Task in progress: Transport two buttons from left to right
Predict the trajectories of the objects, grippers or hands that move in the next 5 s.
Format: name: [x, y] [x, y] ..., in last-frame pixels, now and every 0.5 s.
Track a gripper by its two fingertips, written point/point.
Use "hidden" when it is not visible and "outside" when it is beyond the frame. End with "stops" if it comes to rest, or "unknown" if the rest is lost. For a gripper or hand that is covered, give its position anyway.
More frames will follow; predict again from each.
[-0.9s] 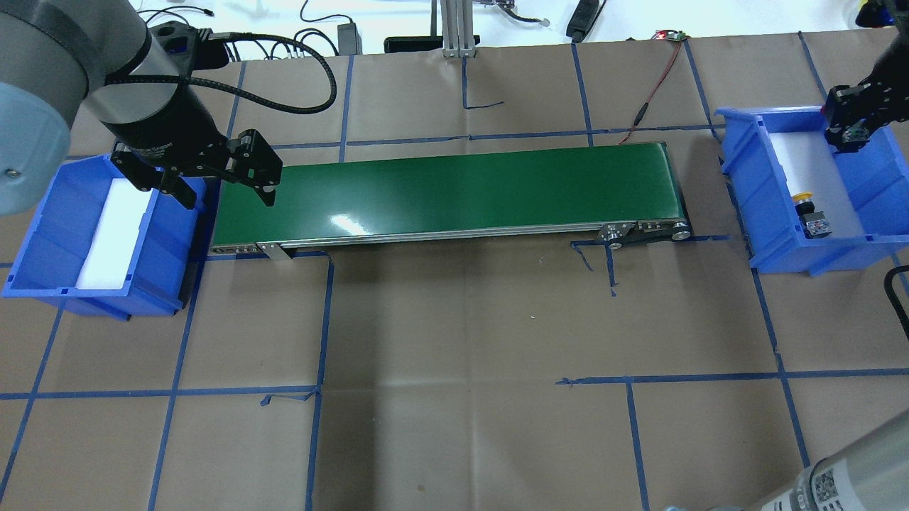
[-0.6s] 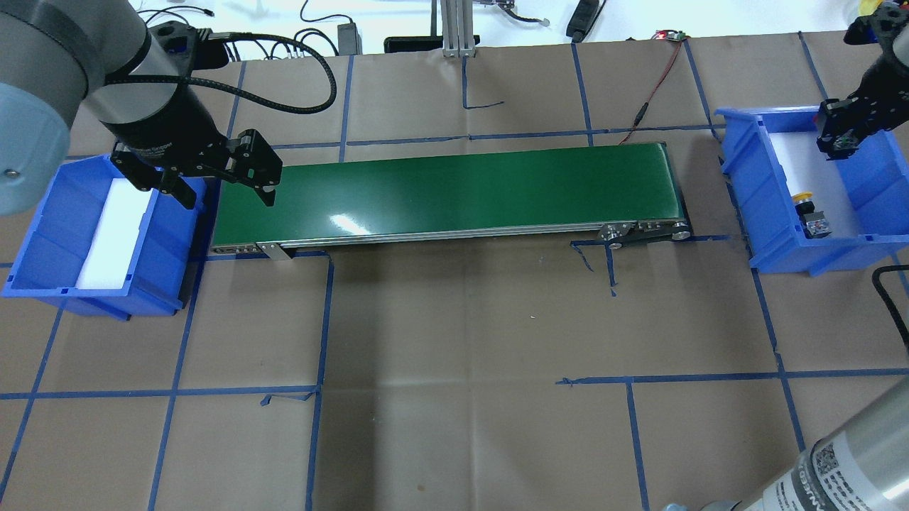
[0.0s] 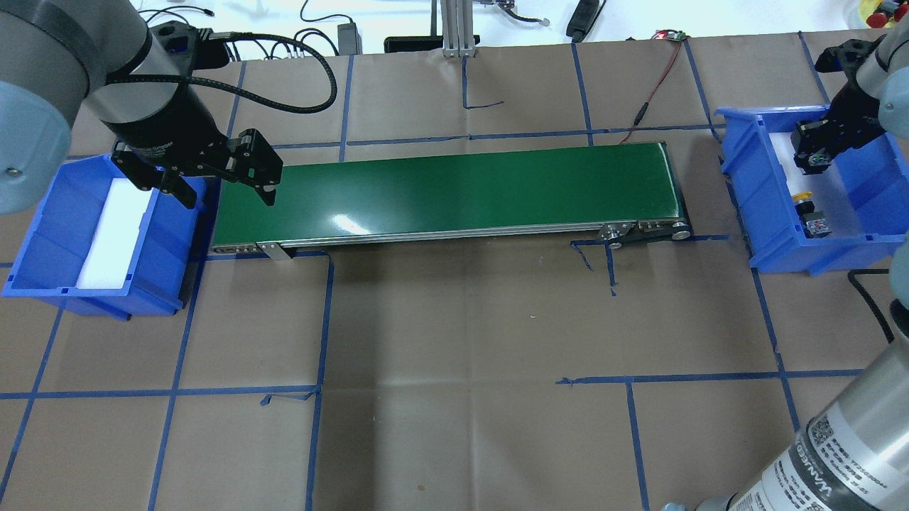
robot's right gripper: [801, 160]/[823, 159] [792, 167]/[815, 165] [786, 159]/[832, 155] [804, 109]/[862, 103] [746, 66]/[810, 62] [650, 116]/[720, 123] [618, 154]/[692, 154] [612, 158]/[687, 157] [620, 159]/[695, 157] [625, 159]/[700, 155] [627, 156]/[703, 153]

